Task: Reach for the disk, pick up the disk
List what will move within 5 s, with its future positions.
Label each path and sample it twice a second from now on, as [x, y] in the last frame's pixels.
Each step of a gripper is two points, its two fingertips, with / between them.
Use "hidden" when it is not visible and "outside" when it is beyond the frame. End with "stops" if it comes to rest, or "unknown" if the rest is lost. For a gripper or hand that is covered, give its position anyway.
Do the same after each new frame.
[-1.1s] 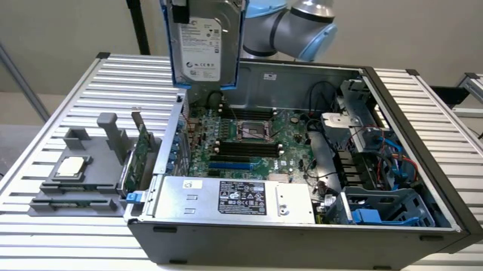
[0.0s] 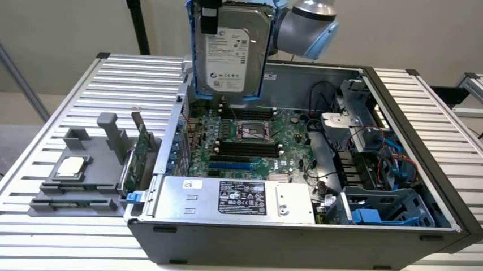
hard drive in blue caddy: [232, 51] [247, 57] [262, 62] [272, 68] [286, 73] [300, 78] [319, 82] [336, 86] [353, 91] [369, 96] [384, 101]
gripper: [211, 24]/[211, 32] [228, 29]/[228, 38] [241, 34]/[243, 43] [250, 41]/[252, 51] [263, 47]/[265, 57] [281, 51]/[284, 61] [300, 54]/[304, 65] [319, 58]/[324, 69] [336, 62]/[342, 74] [352, 66]/[359, 78] [367, 72]/[375, 84]

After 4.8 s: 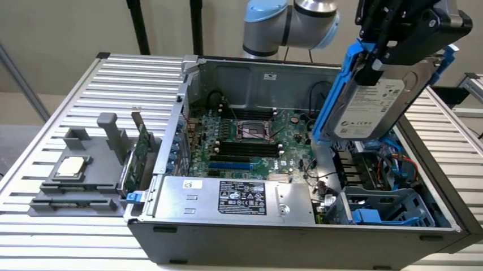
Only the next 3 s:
hard drive in blue caddy: [378, 99] [392, 105] [403, 112] [411, 120] [419, 129] [427, 138] [433, 145]
gripper: [361, 70]/[369, 82] [375, 75]/[384, 89] [388, 82]/[398, 96] [403, 85]/[414, 100] [414, 93]/[426, 109] [425, 105]/[438, 122] [430, 119]/[444, 138]

